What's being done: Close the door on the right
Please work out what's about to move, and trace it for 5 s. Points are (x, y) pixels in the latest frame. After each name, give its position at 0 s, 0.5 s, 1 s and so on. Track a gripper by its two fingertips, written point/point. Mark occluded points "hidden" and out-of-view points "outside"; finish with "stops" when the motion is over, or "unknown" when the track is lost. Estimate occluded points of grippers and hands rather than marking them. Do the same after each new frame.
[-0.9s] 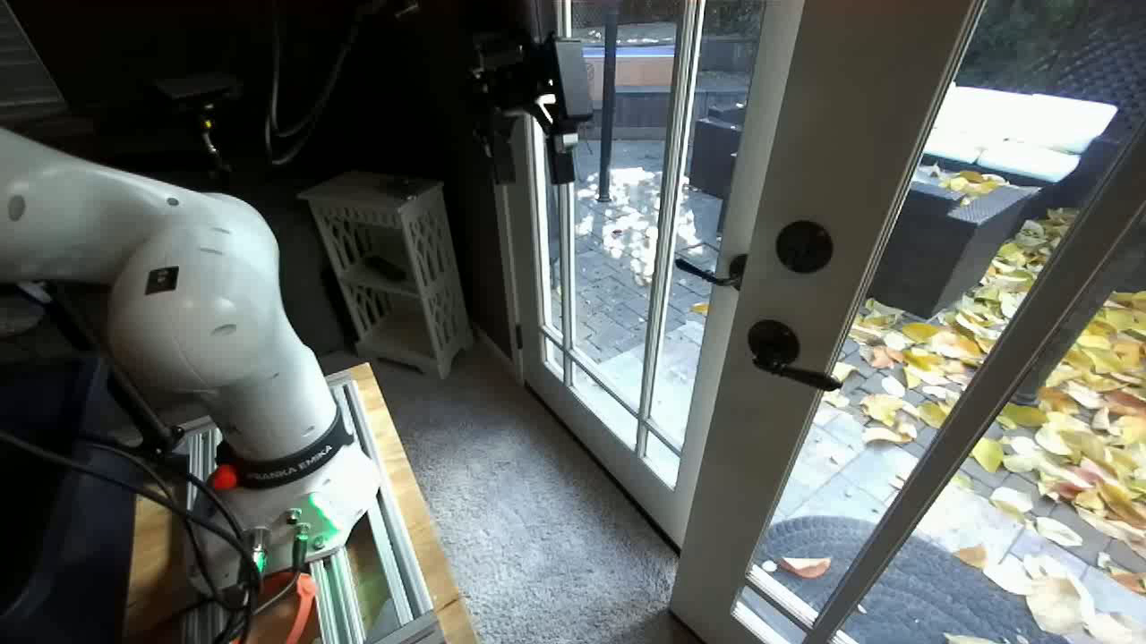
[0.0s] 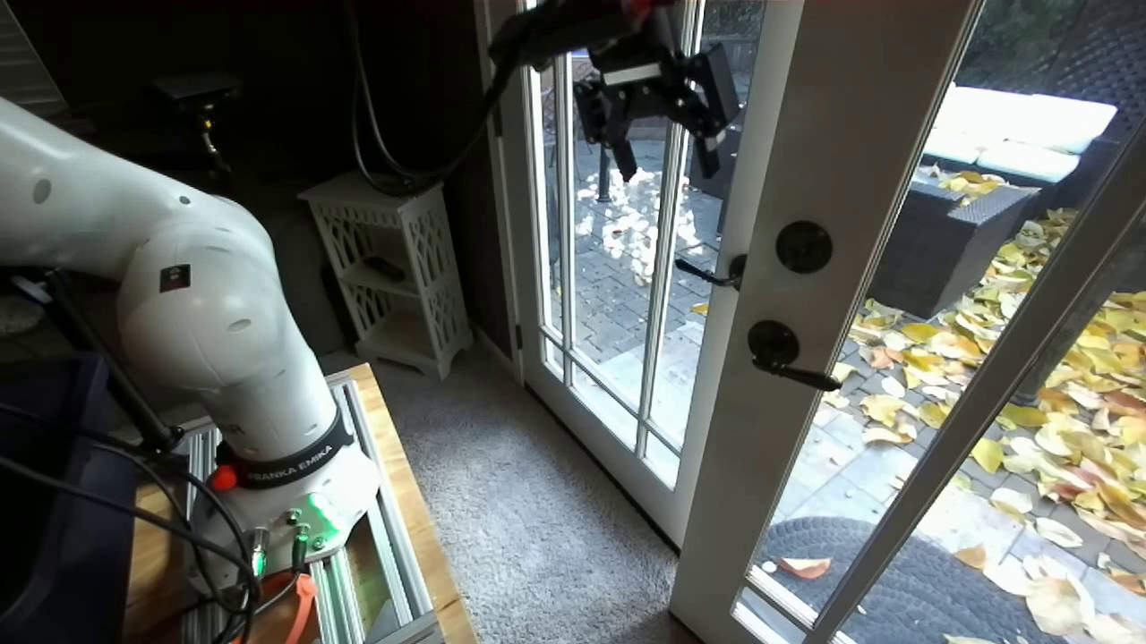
white glass-paned door with black handle and deadbolt: (938, 336) (939, 336) (940, 335) (944, 332) (951, 328) stops
black two-finger gripper: (628, 179)/(711, 175) (688, 174)/(771, 175) (749, 169)/(831, 174) (773, 161)/(854, 169) (791, 147)/(867, 163) (806, 135)/(878, 158) (809, 137)/(881, 162) (804, 148)/(877, 175) (800, 164)/(872, 191) (797, 182)/(866, 209) (793, 181)/(862, 207)

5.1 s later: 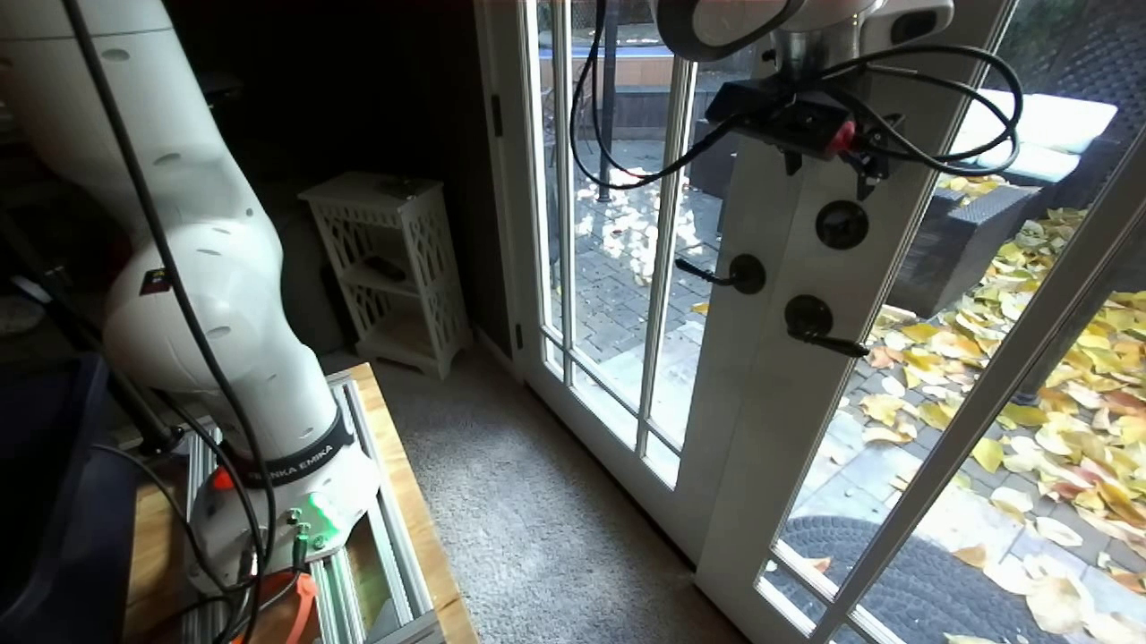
black two-finger gripper: (791, 173)/(861, 199) (790, 176)/(861, 201) (796, 176)/(868, 202) (806, 176)/(878, 202) (813, 166)/(882, 201) (817, 160)/(885, 197) (824, 155)/(892, 190) (832, 148)/(900, 181) (836, 142)/(904, 173) (838, 151)/(916, 177) (792, 161)/(867, 191)

